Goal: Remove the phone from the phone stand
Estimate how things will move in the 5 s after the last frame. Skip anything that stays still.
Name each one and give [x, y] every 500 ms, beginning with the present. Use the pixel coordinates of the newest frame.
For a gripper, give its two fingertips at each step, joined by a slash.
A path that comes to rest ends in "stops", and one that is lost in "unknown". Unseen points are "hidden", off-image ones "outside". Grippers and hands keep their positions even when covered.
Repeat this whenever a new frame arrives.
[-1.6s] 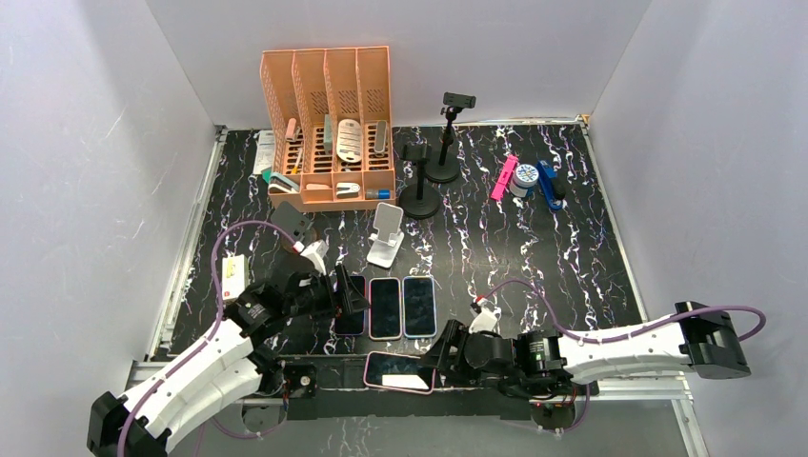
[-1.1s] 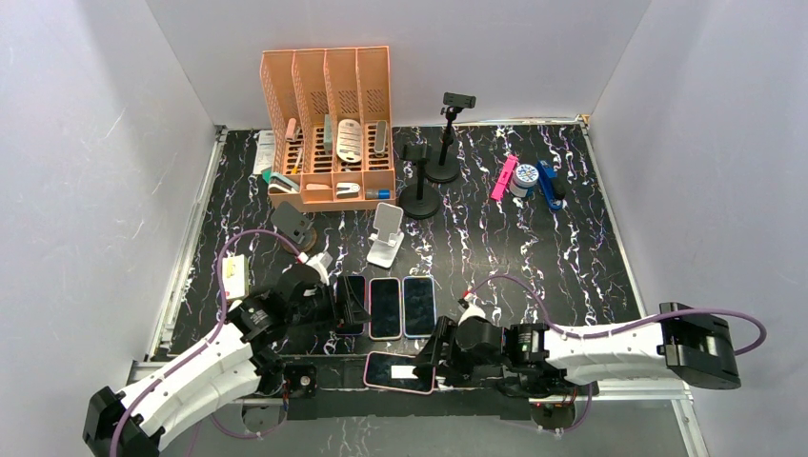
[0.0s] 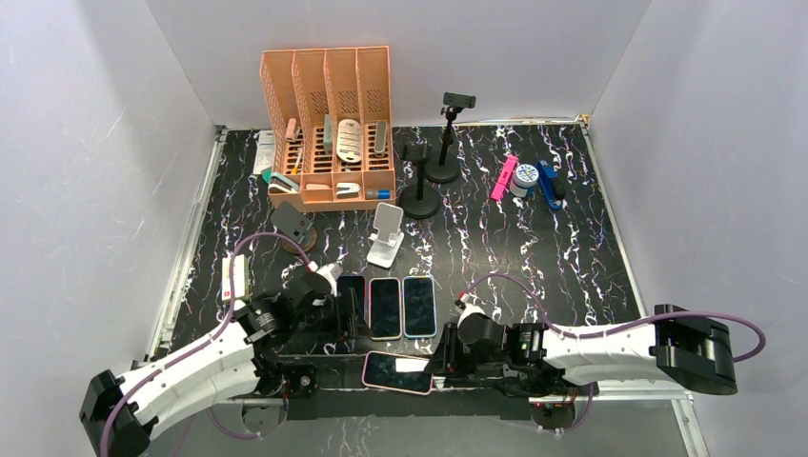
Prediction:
robot's left gripper: [350, 338]/[371, 334] [342, 358]/[369, 356] [346, 364]/[372, 362] [347, 365]/[367, 364] [350, 367]/[369, 367] stops
robot's right gripper: [424, 371]/[431, 373] [419, 367]/[437, 371] [418, 365]/[435, 368] [419, 372]/[437, 377] [418, 374]/[432, 377] [409, 364]/[422, 367] [416, 367]/[431, 370] [425, 367]/[443, 370] [408, 364]/[429, 366] stops

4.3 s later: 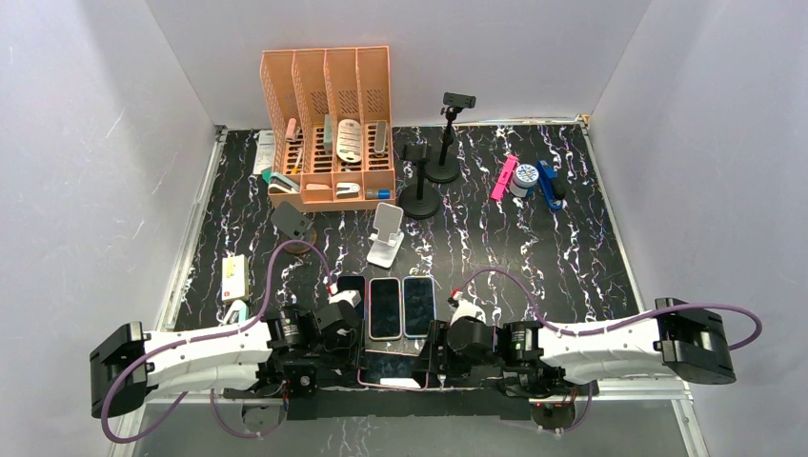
phone in pink case: [393, 370] [392, 371] [390, 371] [385, 371] [385, 370] [384, 371] [383, 372] [383, 372] [392, 351] [401, 314] [419, 287]
robot's left gripper: [352, 368]/[367, 369] [353, 370]/[367, 371] [353, 371]/[368, 371] [353, 370]/[368, 371] [355, 369]/[369, 370] [354, 370]/[368, 371] [354, 370]/[368, 371] [354, 370]/[368, 371] [366, 343]/[386, 348] [362, 304]/[383, 310] [337, 279]/[361, 284]
robot's right gripper: [413, 366]/[433, 369] [407, 366]/[426, 370] [414, 371]/[421, 373] [411, 372]/[415, 372] [413, 370]/[416, 370] [411, 376]/[414, 376] [403, 376]/[410, 375] [400, 377]/[404, 377] [402, 354]/[405, 353] [414, 315]/[416, 314] [429, 289]/[431, 289]

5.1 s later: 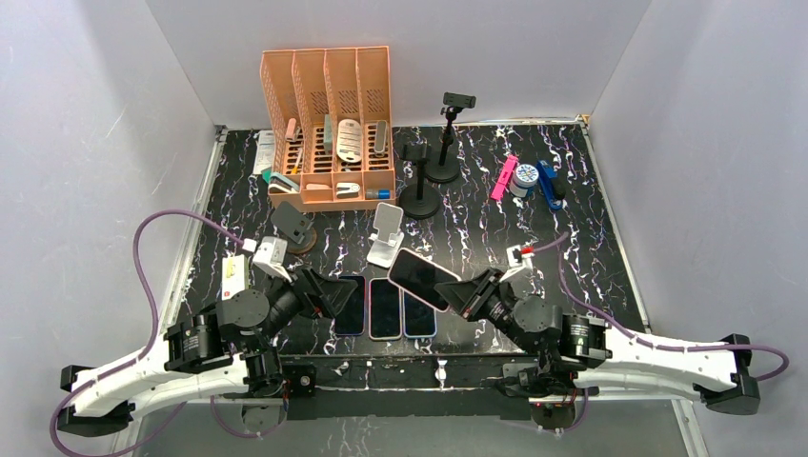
phone in pink case: [424, 279] [464, 281] [470, 284] [463, 285] [459, 291] [458, 294] [458, 294] [458, 294] [458, 294] [454, 296] [451, 298]
robot's left gripper: [331, 276]/[356, 280] [298, 264]/[330, 264] [285, 266]/[319, 265] [279, 265]/[313, 264] [281, 266]/[316, 265] [282, 266]/[317, 266] [284, 266]/[319, 267] [295, 269]/[331, 273] [302, 270]/[337, 277] stops
robot's right gripper: [437, 283]/[439, 284] [469, 285]/[472, 287] [476, 291]/[478, 293] [468, 292]/[470, 295] [455, 302]/[465, 316] [462, 316]/[480, 334] [462, 295]/[491, 306] [460, 245]/[489, 254] [454, 273]/[475, 279] [452, 282]/[466, 287] [451, 279]/[475, 287]

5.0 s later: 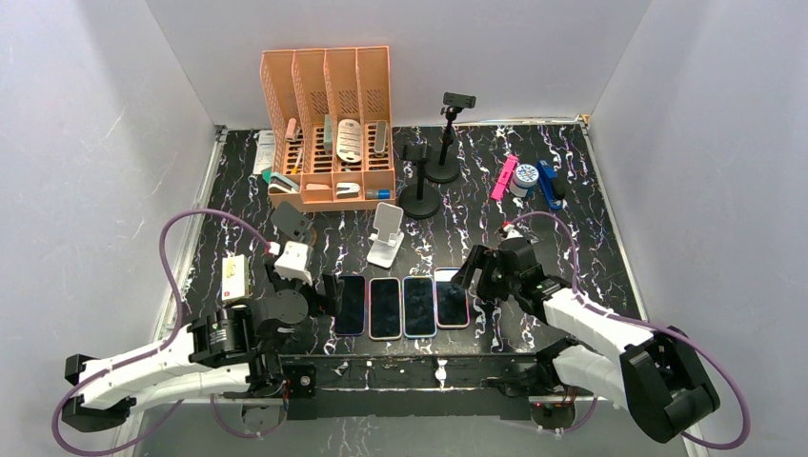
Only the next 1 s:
robot's left gripper: [308, 272]/[343, 280] [318, 275]/[355, 276] [319, 248]/[357, 255]
robot's right gripper: [453, 278]/[478, 286] [457, 241]/[486, 251] [514, 164]/[552, 169]

